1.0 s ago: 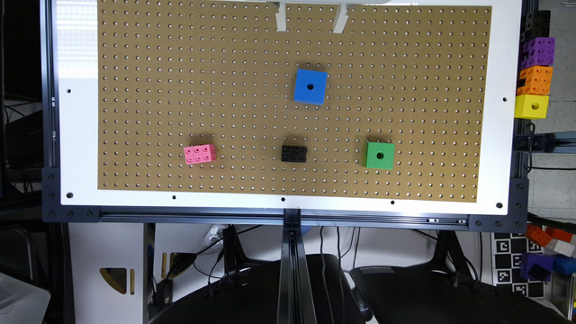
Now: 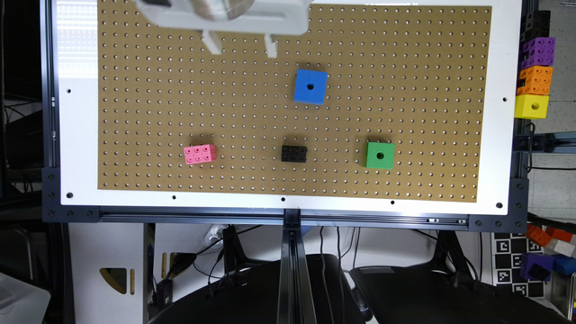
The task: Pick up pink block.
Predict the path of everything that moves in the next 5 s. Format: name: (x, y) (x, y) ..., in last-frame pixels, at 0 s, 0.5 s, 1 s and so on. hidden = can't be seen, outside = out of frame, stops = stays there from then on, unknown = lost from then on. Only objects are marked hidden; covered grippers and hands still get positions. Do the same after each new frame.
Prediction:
gripper: (243, 48) (218, 84) (192, 105) (172, 116) (167, 131) (177, 141) (185, 143) (193, 145) (197, 146) (199, 153) (203, 154)

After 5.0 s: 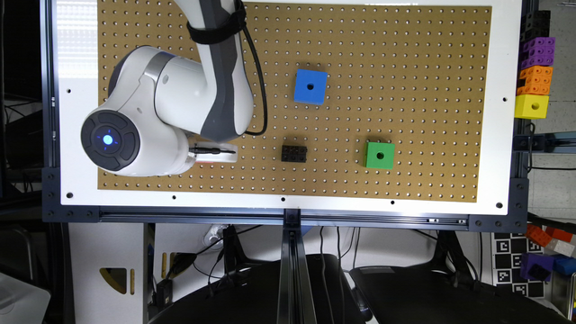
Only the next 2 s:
gripper: (203, 154) (203, 154) (200, 154) (191, 154) (181, 152)

